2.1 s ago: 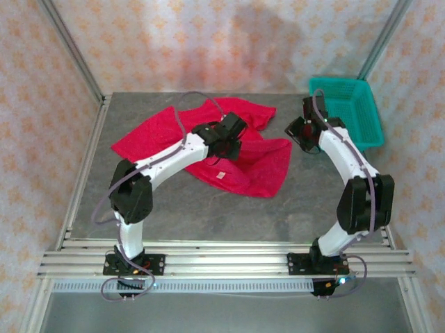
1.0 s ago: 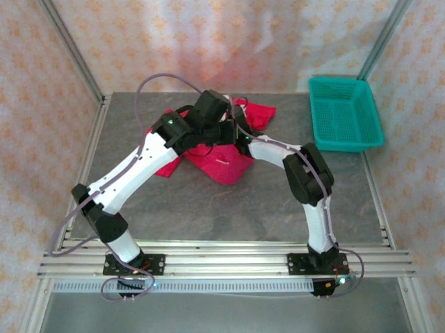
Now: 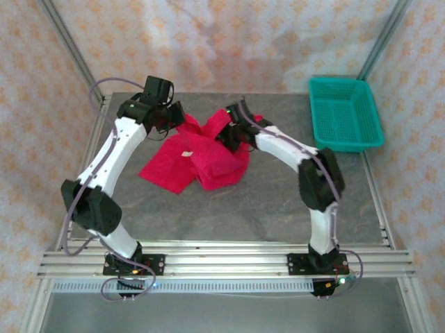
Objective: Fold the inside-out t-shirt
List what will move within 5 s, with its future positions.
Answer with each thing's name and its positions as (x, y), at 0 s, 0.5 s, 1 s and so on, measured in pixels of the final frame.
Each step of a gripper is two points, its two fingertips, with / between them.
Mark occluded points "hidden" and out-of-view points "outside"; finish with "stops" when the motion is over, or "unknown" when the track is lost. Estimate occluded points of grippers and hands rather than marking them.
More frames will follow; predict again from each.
red t-shirt: (204, 153) (225, 141) (234, 141) (248, 148) (245, 152) (234, 153) (224, 154) (220, 157) (217, 160) (220, 158) (225, 154)
robot's left gripper: (180, 119)/(181, 119) (176, 150)/(177, 150) (170, 143)/(181, 138) (208, 146)/(228, 158) (232, 129)/(251, 140) (224, 125)/(225, 126) (220, 123)/(221, 123) (204, 94)/(205, 94) (199, 125)/(199, 125) (201, 128)/(201, 127) (198, 130)/(198, 130)
robot's right gripper: (214, 138)/(215, 138) (231, 99)/(231, 100) (253, 101)/(253, 102) (246, 107)/(246, 108) (244, 116)/(244, 117) (260, 121)/(271, 135) (239, 150)/(253, 160) (253, 158)/(254, 158) (254, 158)/(262, 164) (220, 154)/(235, 159) (224, 143)/(224, 143)

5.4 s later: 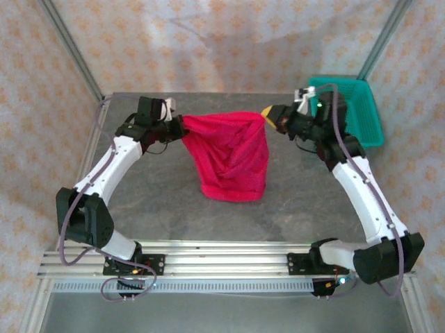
red t-shirt: (229, 152) (225, 161) (221, 170) (223, 174) (230, 174) (232, 174) (235, 171) (237, 171) (238, 173) stops
robot's left gripper: (187, 129)/(187, 128) (187, 136)/(188, 136) (183, 143)/(187, 142) (188, 158)/(197, 156) (209, 161)/(218, 159) (223, 157)/(234, 156) (228, 147)/(228, 147) (230, 130)/(230, 130) (238, 132)/(248, 130) (196, 135)/(207, 134) (206, 153)/(215, 153)
robot's right gripper: (263, 113)/(263, 114) (259, 128)/(259, 128) (214, 163)/(227, 162) (227, 161)/(228, 161) (242, 143)/(242, 144) (239, 138)/(239, 138) (256, 143)/(256, 143) (275, 150)/(275, 150) (281, 151)/(291, 160) (259, 145)/(274, 151) (251, 142)/(260, 144)

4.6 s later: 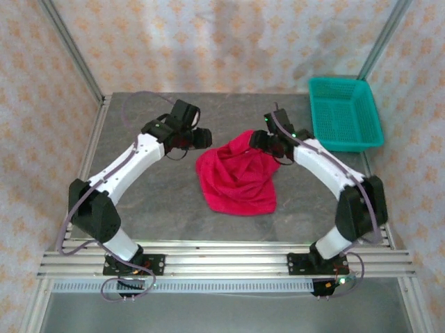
red t-shirt: (238, 176) (238, 176) (233, 151) (222, 146) (234, 164) (234, 168) (234, 169) (226, 150) (216, 134) (212, 154) (216, 176)
robot's left gripper: (197, 141)/(208, 140) (210, 155)/(217, 154) (188, 129)/(189, 129) (163, 142)/(169, 141) (207, 153)/(219, 157) (163, 167)/(176, 165) (163, 175)/(174, 170) (155, 147)/(155, 147) (123, 100)/(124, 100) (137, 133)/(138, 133) (183, 138)/(199, 139)
robot's right gripper: (255, 142)/(270, 147) (253, 142)/(258, 143) (285, 106)/(286, 107) (290, 129)/(291, 130) (289, 142)/(296, 146) (267, 178)/(279, 182) (257, 188)/(266, 191) (272, 150)/(272, 150) (306, 102)/(306, 102) (290, 140)/(290, 140) (277, 150)/(278, 150)

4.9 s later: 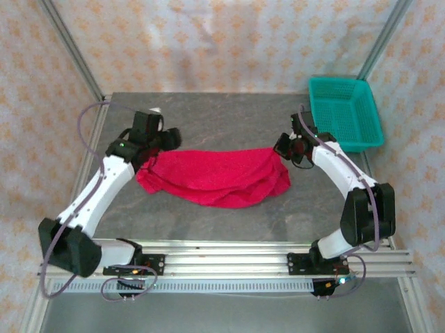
robot's left gripper: (157, 140)/(174, 136) (224, 179)/(237, 188) (227, 180)/(236, 187) (225, 163)/(225, 163) (227, 167)/(227, 167) (223, 168)/(223, 168) (223, 168)/(223, 169) (210, 147)/(211, 147) (216, 156)/(216, 156) (206, 159)/(206, 159) (204, 157)/(205, 157)
robot's right gripper: (278, 151)/(278, 151) (276, 148)/(277, 148) (279, 147)/(279, 147) (279, 151)/(279, 151) (272, 150)/(280, 153) (243, 174)/(249, 176) (240, 182)/(240, 182) (258, 140)/(259, 140) (259, 180)/(265, 182) (228, 160)/(237, 167) (222, 158)/(222, 158)

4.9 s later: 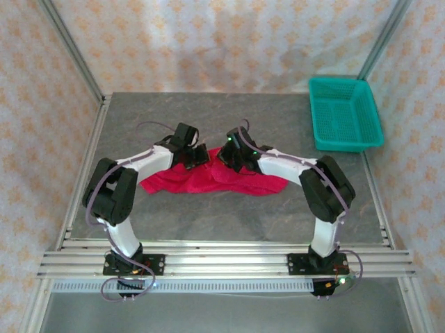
red t-shirt: (215, 172) (213, 171) (213, 171) (213, 171) (215, 172) (216, 172) (216, 172) (215, 173) (214, 173) (210, 172) (204, 169)
robot's left gripper: (207, 159)/(207, 159) (203, 148)/(204, 148) (204, 149)/(204, 148) (203, 150)/(203, 150) (222, 163)/(222, 162) (219, 163)/(219, 163) (218, 163)/(219, 163) (205, 165)/(214, 162) (200, 167)/(207, 164) (188, 170)/(192, 168) (176, 167)/(179, 165)
robot's right gripper: (219, 156)/(221, 158) (236, 148)/(240, 152) (213, 157)/(224, 164) (251, 152)/(251, 152) (258, 184)/(266, 187) (237, 175)/(238, 175) (241, 156)/(244, 157) (230, 165)/(238, 167) (222, 168)/(229, 170) (234, 154)/(234, 154) (255, 126)/(255, 126)

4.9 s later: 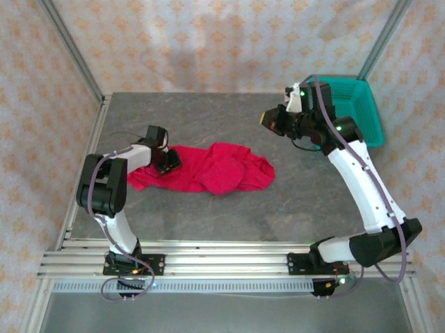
robot's left gripper: (177, 166)/(179, 164) (181, 160)/(186, 158) (185, 174)/(188, 172) (203, 175)/(208, 173) (208, 178)/(216, 176) (206, 175)/(216, 174) (214, 173)/(215, 173) (212, 157)/(212, 157) (212, 163)/(213, 163) (212, 163)/(213, 163) (203, 139)/(208, 135)
robot's right gripper: (261, 121)/(262, 121) (229, 173)/(241, 176) (222, 190)/(228, 191) (233, 166)/(234, 166) (229, 160)/(229, 160) (228, 160)/(228, 160) (229, 159)/(229, 159) (230, 156)/(231, 156) (230, 158)/(237, 161) (223, 159)/(223, 159) (238, 155)/(239, 155)

